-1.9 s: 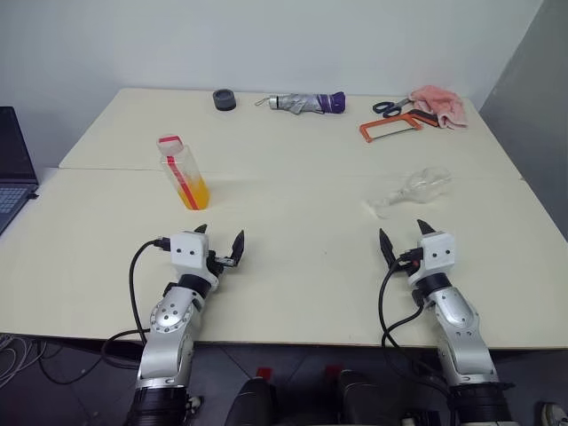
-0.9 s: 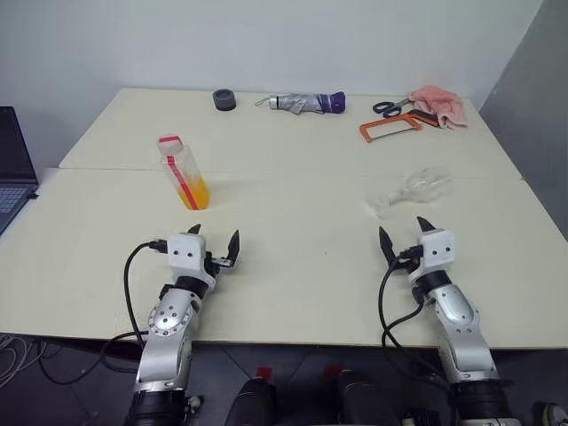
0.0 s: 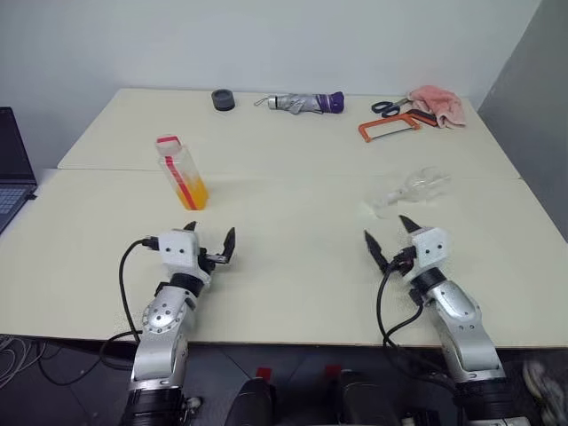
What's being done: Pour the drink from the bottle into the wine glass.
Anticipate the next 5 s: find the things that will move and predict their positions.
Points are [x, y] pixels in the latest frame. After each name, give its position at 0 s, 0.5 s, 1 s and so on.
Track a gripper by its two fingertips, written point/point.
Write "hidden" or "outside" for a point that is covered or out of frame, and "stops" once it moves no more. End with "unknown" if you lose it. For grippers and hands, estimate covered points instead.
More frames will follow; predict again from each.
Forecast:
clear bottle of orange drink: [185, 176] [185, 176] [185, 176] [185, 176] [185, 176] [185, 176] [185, 176] [184, 175] [197, 175] [252, 192] [315, 235]
bottle cap with red stripe: [169, 144] [169, 144] [169, 144] [169, 144] [169, 144] [169, 144] [169, 144] [170, 143] [186, 143] [243, 162] [318, 206]
left gripper: [196, 221]/[234, 227] [167, 213]/[208, 214] [154, 192]/[197, 192] [153, 178]/[197, 177] [156, 165]/[198, 165] [161, 156]/[203, 157] [162, 154]/[204, 155] [163, 153]/[201, 153] [177, 154]/[208, 155] [239, 168]/[265, 177] [326, 212]/[332, 234]
right gripper: [364, 230]/[399, 215] [320, 232]/[347, 203] [302, 238]/[324, 203] [294, 234]/[314, 198] [282, 235]/[300, 194] [277, 239]/[294, 196] [278, 238]/[294, 196] [278, 237]/[294, 196] [283, 234]/[300, 193] [300, 228]/[320, 187] [305, 222]/[327, 183]

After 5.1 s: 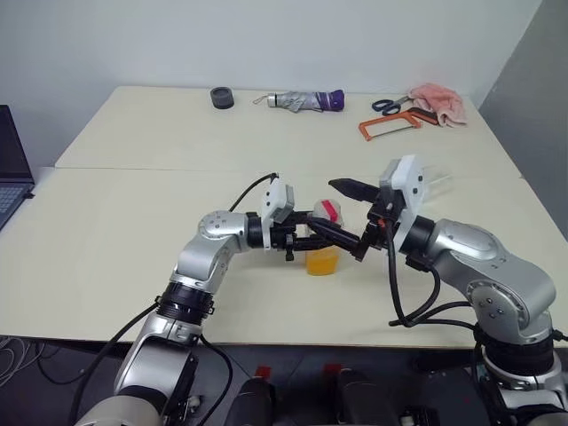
clear bottle of orange drink: [324, 241] [324, 238] [323, 237] [319, 235] [321, 231] [323, 227] stops
bottle cap with red stripe: [328, 212] [328, 210] [328, 210] [322, 211] [324, 206] [326, 200] [325, 199] [325, 197] [331, 195] stops
left gripper: [337, 217]/[341, 241] [337, 215]/[341, 239] [337, 214]/[341, 238] [332, 214]/[336, 238] [333, 209]/[337, 233] [333, 205]/[338, 229] [332, 203]/[337, 227] [333, 202]/[337, 226] [338, 200]/[342, 223] [339, 201]/[342, 224] [338, 203]/[340, 227]
right gripper: [305, 221]/[328, 182] [296, 220]/[319, 185] [305, 209]/[319, 193] [303, 221]/[306, 198] [303, 209]/[315, 189] [303, 197]/[324, 181] [304, 198]/[319, 180] [310, 213]/[327, 179] [303, 197]/[337, 171] [301, 203]/[335, 173] [304, 213]/[331, 180]

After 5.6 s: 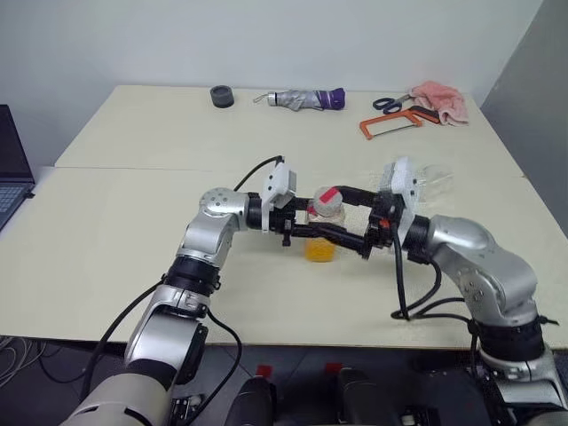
right gripper: [307, 225]/[325, 187] [296, 205]/[321, 171] [308, 198]/[336, 169] [308, 197]/[337, 168] [307, 195]/[336, 166] [308, 195]/[336, 166] [311, 198]/[339, 170] [314, 200]/[342, 173] [316, 202]/[344, 175] stops

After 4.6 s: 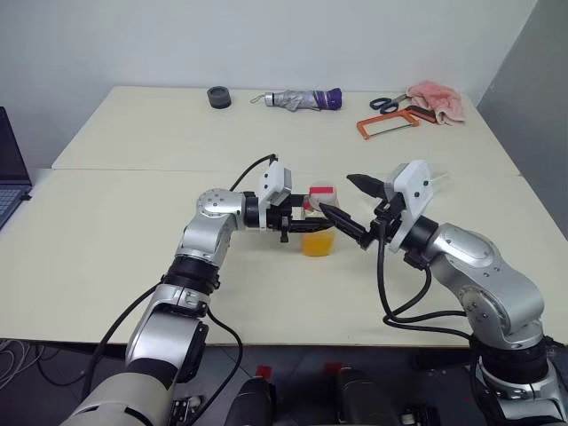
clear bottle of orange drink: [319, 223] [319, 223] [319, 223] [320, 223] [320, 223] [319, 222] [313, 217] [266, 191] [196, 167] [190, 169] [184, 171]
bottle cap with red stripe: [323, 195] [323, 195] [324, 195] [324, 195] [324, 191] [390, 226] [444, 258] [450, 265] hidden hidden [447, 264]
left gripper: [332, 200]/[335, 224] [332, 200]/[335, 224] [332, 200]/[335, 224] [333, 200]/[337, 224] [333, 200]/[337, 224] [332, 200]/[337, 223] [324, 193]/[331, 216] [264, 167]/[281, 182] [178, 150]/[208, 154] [174, 169]/[209, 172] [171, 188]/[209, 191]
right gripper: [319, 203]/[347, 177] [318, 206]/[345, 179] [307, 206]/[331, 178] [304, 199]/[320, 179] [304, 193]/[319, 175] [371, 225]/[388, 213] [426, 251]/[454, 242] [377, 240]/[411, 220] [272, 224]/[296, 191] [272, 232]/[296, 199] [272, 239]/[296, 208]

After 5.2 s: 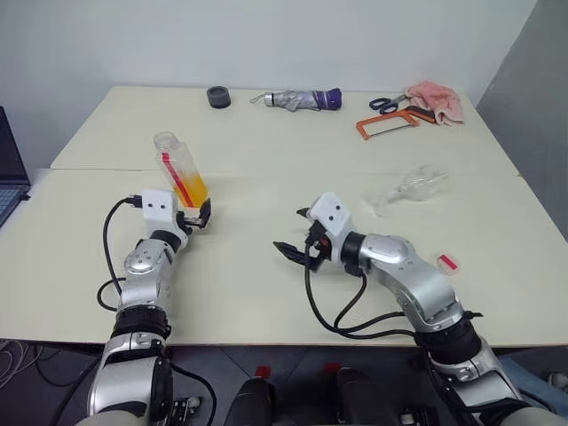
clear wine glass: [410, 188] [409, 188] [408, 188] [408, 188] [405, 185] [373, 186] [341, 187] [297, 189] [290, 192] stops
left gripper: [169, 195]/[209, 198] [225, 210]/[251, 229] [286, 227]/[296, 264] [292, 230]/[301, 266] [294, 230]/[303, 267] [274, 225]/[288, 259] [255, 220]/[273, 250] [233, 215]/[257, 241] [215, 202]/[242, 231] [206, 196]/[234, 227] [207, 193]/[236, 223]
right gripper: [272, 242]/[296, 211] [337, 215]/[358, 202] [397, 185]/[413, 191] [384, 178]/[399, 201] [378, 185]/[385, 197] [350, 193]/[358, 200] [323, 200]/[331, 202] [285, 207]/[293, 205] [279, 210]/[288, 208] [274, 220]/[295, 209] [288, 230]/[313, 213]

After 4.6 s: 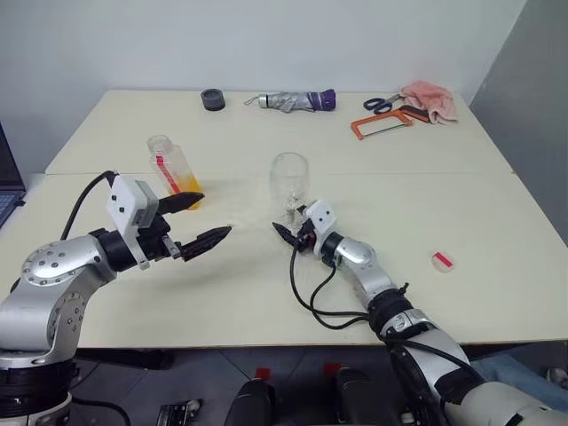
left gripper: [205, 195]/[233, 226] [207, 192]/[237, 223] [210, 190]/[241, 219] [209, 193]/[240, 220] [177, 207]/[216, 221] [180, 207]/[218, 222] [179, 208]/[218, 222] [167, 204]/[207, 213] [164, 202]/[203, 211] [159, 193]/[199, 201] [183, 213]/[219, 225]
right gripper: [272, 222]/[296, 209] [292, 232]/[317, 215] [312, 243]/[338, 221] [329, 245]/[358, 218] [319, 252]/[343, 219] [323, 247]/[349, 216] [324, 246]/[351, 216] [312, 264]/[333, 228] [312, 260]/[333, 225] [308, 263]/[327, 225] [312, 268]/[333, 233]

